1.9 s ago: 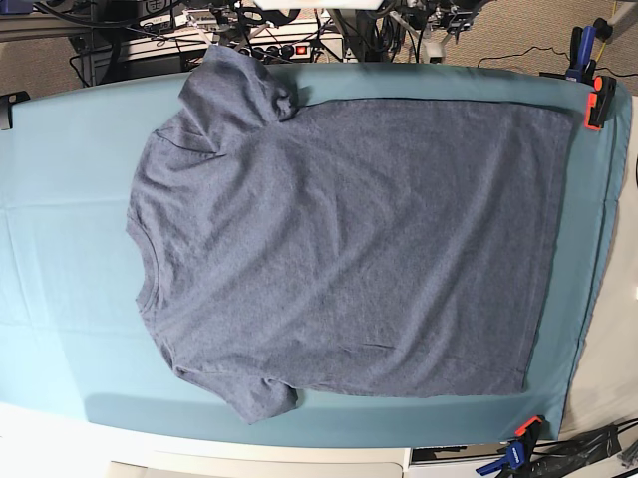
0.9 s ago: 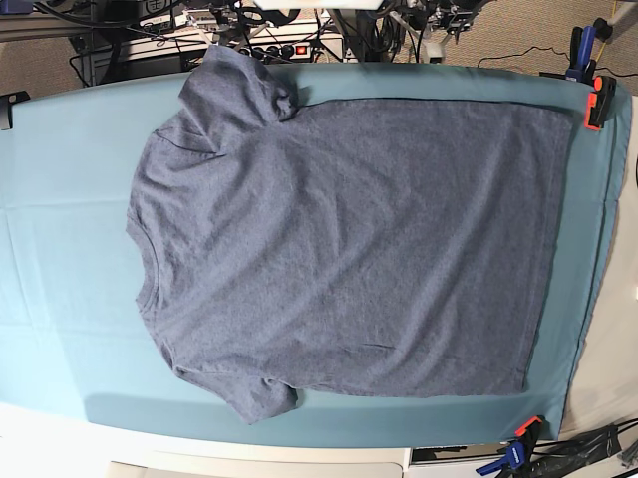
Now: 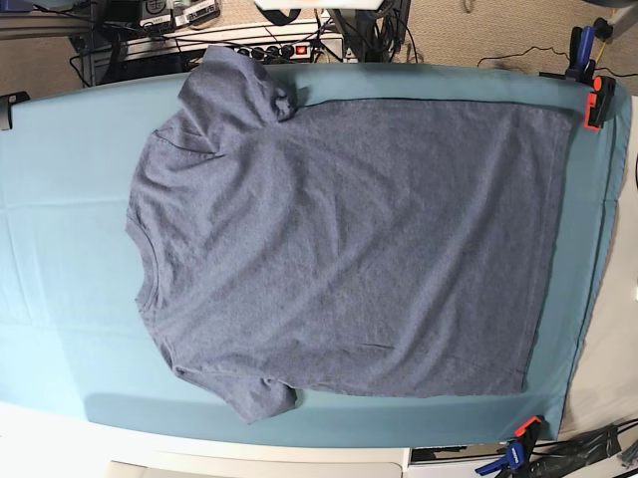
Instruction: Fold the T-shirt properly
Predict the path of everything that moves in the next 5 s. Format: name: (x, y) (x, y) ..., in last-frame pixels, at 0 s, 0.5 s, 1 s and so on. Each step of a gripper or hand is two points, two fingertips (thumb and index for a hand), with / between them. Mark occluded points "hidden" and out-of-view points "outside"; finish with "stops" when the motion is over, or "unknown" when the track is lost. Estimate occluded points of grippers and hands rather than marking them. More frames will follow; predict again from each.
robot's left gripper: outside outside (515, 19)/(513, 18) (544, 106)/(540, 102) (546, 142)/(538, 134) (545, 142)/(537, 134) (544, 141)/(533, 128) (542, 139)/(529, 123) (546, 141)/(528, 118) (554, 124)/(538, 98) (554, 125)/(539, 99)
robot's right gripper: outside (124, 0)/(123, 1) (96, 63)/(95, 63) (92, 106)/(92, 106) (78, 157)/(78, 157) (91, 171)/(91, 171) (126, 171)/(125, 171) (89, 191)/(88, 192) (138, 167)/(133, 178) (140, 135)/(132, 155) (154, 111)/(149, 132)

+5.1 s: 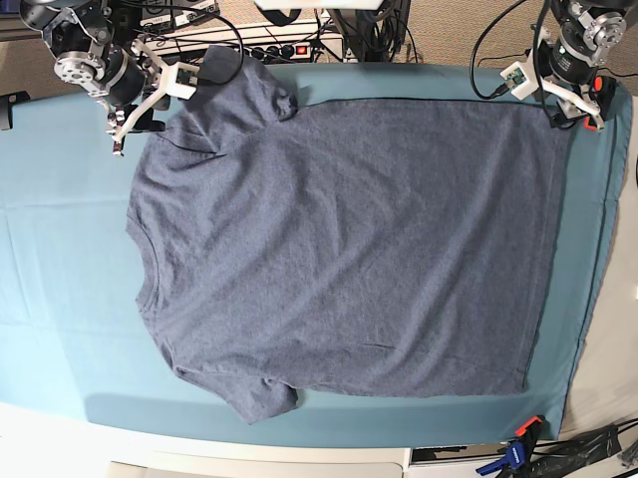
robot's right gripper: (153, 111)/(148, 133) (140, 125)/(139, 146) (141, 133)/(139, 154) (150, 113)/(151, 134) (165, 119)/(167, 138) (170, 122)/(171, 142) (173, 130)/(174, 149) (192, 118)/(196, 137) (221, 111)/(223, 130) (230, 108)/(232, 128) (230, 117)/(231, 118)

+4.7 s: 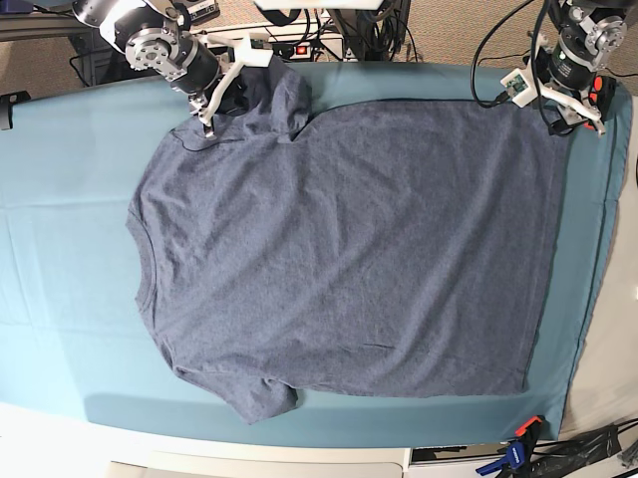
robot's left gripper: (553, 132)/(536, 107) (558, 131)/(543, 106) (576, 134)/(563, 109) (570, 132)/(557, 107) (563, 133)/(548, 107) (544, 123)/(532, 98) (546, 142)/(534, 118) (544, 127)/(541, 121) (543, 128)/(542, 127) (545, 144)/(544, 142) (549, 155)/(548, 153)
robot's right gripper: (230, 117)/(231, 118) (230, 117)/(231, 118) (231, 117)/(231, 118) (231, 117)/(231, 118) (232, 122)/(232, 124) (232, 123)/(232, 124) (232, 123)/(232, 124) (230, 123)/(230, 125) (226, 130)/(226, 132) (218, 147)/(218, 148) (226, 169)/(226, 171)

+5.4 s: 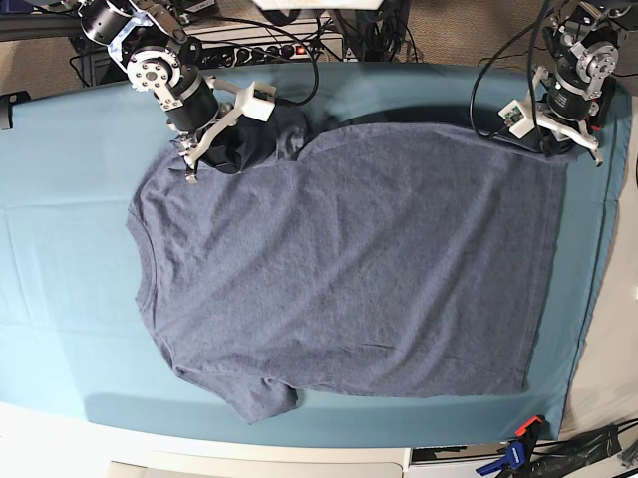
human hand: outside outside outside outside (586, 134)/(572, 156) (594, 146)/(589, 146) (600, 154)/(601, 137) outside outside outside outside
robot's left gripper: (549, 155)/(548, 153) (550, 159)/(549, 158) (550, 160)/(549, 158) (550, 160)/(549, 158) (549, 159)/(548, 158) (549, 159)/(548, 158) (549, 159)/(548, 158) (549, 159)/(548, 158) (549, 159)/(548, 158) (549, 172)/(548, 170) (549, 179)/(548, 178)
robot's right gripper: (221, 173)/(220, 174) (220, 173)/(220, 175) (220, 173)/(220, 175) (220, 173)/(220, 175) (220, 173)/(220, 175) (220, 173)/(220, 175) (220, 173)/(220, 175) (220, 173)/(220, 175) (220, 173)/(219, 175) (217, 176)/(217, 177) (199, 200)/(199, 202)

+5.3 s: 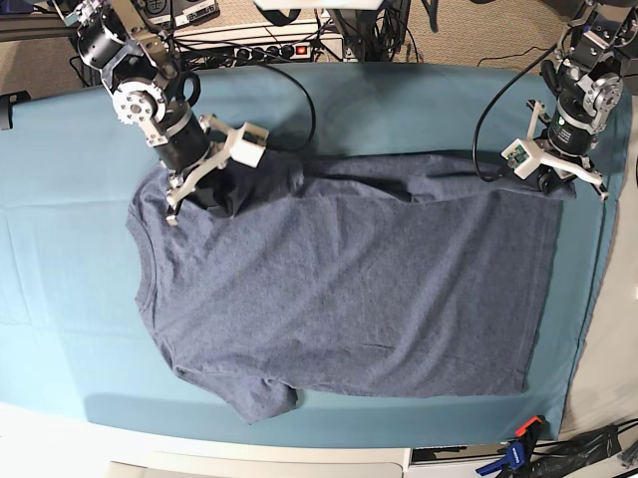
blue-grey T-shirt: (343, 274) (343, 282) (342, 289) (340, 292) (340, 292) (340, 292) (341, 297) stops
human hand: outside (429, 5)/(399, 8) (389, 5)/(361, 20) (434, 2)/(411, 10) (488, 2)/(464, 10) outside outside outside outside outside outside
robot's left gripper: (547, 191)/(546, 190) (548, 196)/(547, 195) (542, 220)/(541, 218) (539, 235)/(537, 233) (538, 239)/(537, 238) (536, 240)/(535, 239) (536, 255)/(535, 254) (532, 255)/(531, 253) (523, 263)/(522, 261) (503, 267)/(502, 265) (493, 305)/(492, 304)
robot's right gripper: (213, 213)/(212, 214) (201, 241)/(200, 242) (203, 264)/(202, 265) (200, 272)/(199, 274) (199, 272)/(199, 274) (199, 272)/(198, 274) (198, 284)/(197, 286) (192, 288)/(191, 290) stops

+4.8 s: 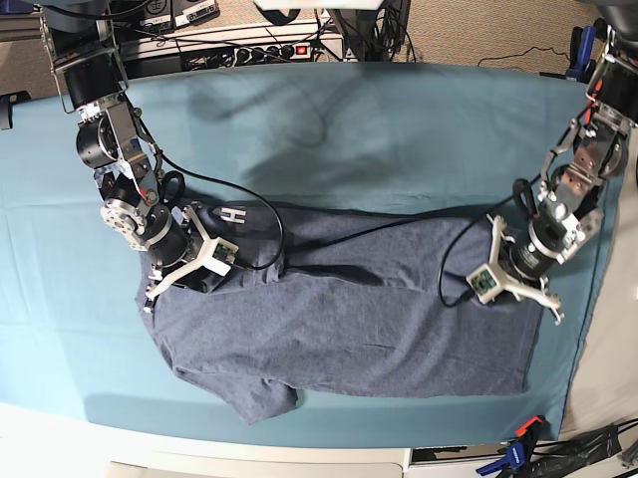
robot's left gripper: (490, 297)/(489, 295) (507, 299)/(506, 297) (540, 300)/(539, 299) (551, 297)/(550, 296) (553, 307)/(551, 305) (562, 282)/(561, 280) (547, 285)/(545, 284) (544, 286)/(542, 285) (544, 286)/(543, 284) (533, 256)/(522, 239) (519, 219)/(503, 191)
robot's right gripper: (191, 289)/(190, 290) (190, 288)/(189, 290) (189, 288)/(188, 290) (188, 288)/(188, 289) (185, 286)/(185, 287) (185, 283)/(184, 284) (184, 283)/(184, 284) (185, 274)/(176, 292) (187, 292)/(173, 313) (209, 228)/(195, 252) (177, 189)/(169, 213)

